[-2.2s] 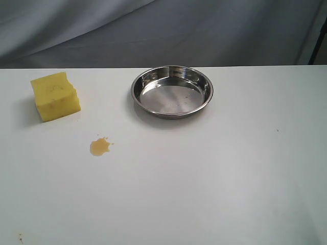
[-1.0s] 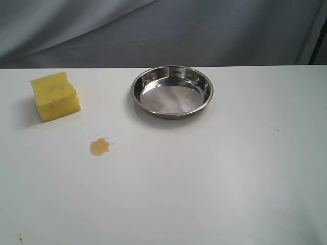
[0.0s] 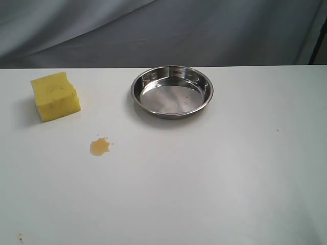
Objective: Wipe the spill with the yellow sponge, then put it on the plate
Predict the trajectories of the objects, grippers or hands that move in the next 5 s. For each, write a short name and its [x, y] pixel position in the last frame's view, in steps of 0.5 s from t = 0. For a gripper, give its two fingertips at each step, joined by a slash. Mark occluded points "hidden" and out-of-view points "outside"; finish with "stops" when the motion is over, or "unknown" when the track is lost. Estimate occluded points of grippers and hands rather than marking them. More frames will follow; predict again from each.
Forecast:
robot's left gripper: outside outside outside outside outside outside outside outside outside [7, 74]/[7, 74] [13, 75]/[13, 75]

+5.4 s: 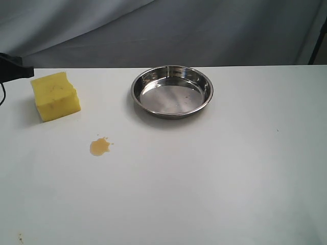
yellow sponge: [56, 96] [56, 96] [56, 96] [56, 96] [56, 96] [56, 96] [56, 96] [56, 96] [56, 96] [56, 93] [51, 83]
robot's left gripper: [23, 61]/[23, 61] [44, 76]/[44, 76] [37, 74]/[52, 77] [24, 66]/[60, 68] [25, 77]/[59, 75] [22, 89]/[56, 82] [28, 95]/[59, 84] [28, 96]/[60, 85] [38, 94]/[72, 86] [41, 92]/[62, 87] [51, 90]/[52, 89]

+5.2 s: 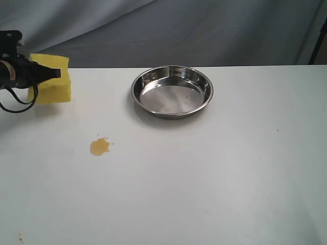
yellow sponge: [50, 79] [54, 85] [58, 91] [62, 97] [67, 114] [71, 131] [76, 142] [82, 138] [89, 120] [96, 129] [97, 130]
robot's left gripper: [46, 74]/[47, 74] [43, 91]/[44, 91] [55, 96]/[55, 97] [65, 89]/[66, 90] [75, 100]/[75, 101] [85, 131]/[85, 132] [85, 145]/[85, 145] [90, 133]/[90, 134] [96, 113]/[96, 114] [103, 127]/[104, 127] [109, 125]/[109, 126]

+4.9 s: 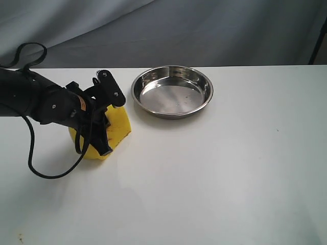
yellow sponge: [100, 131] [86, 126] [92, 128] [104, 134] [106, 135] [107, 136] [119, 142] [120, 145] [91, 141] [73, 139] [92, 145]
robot's left gripper: [108, 126]/[109, 127] [87, 118]/[87, 119] [99, 127]/[99, 127] [113, 136]/[114, 136] [114, 137]/[114, 138] [116, 139]/[116, 139] [136, 154]/[136, 154] [134, 156]/[134, 157] [94, 155]/[95, 156] [68, 151]/[68, 152] [109, 164]/[110, 165]

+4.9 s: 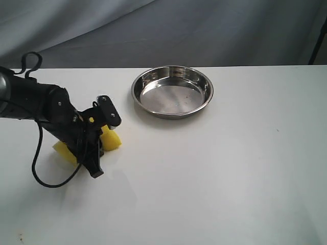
yellow sponge: [87, 143] [116, 150] [121, 140] [69, 125] [62, 134] [64, 131] [66, 126] [67, 123] [70, 123] [79, 131] [87, 143]
robot's left gripper: [103, 162]/[104, 162] [135, 176]/[135, 177] [137, 145]/[137, 145] [72, 107]/[73, 107] [66, 123]/[66, 123] [70, 111]/[71, 111] [71, 109]/[71, 110] [71, 109]/[72, 109] [74, 109]/[75, 109] [81, 116]/[81, 116] [92, 135]/[93, 135]

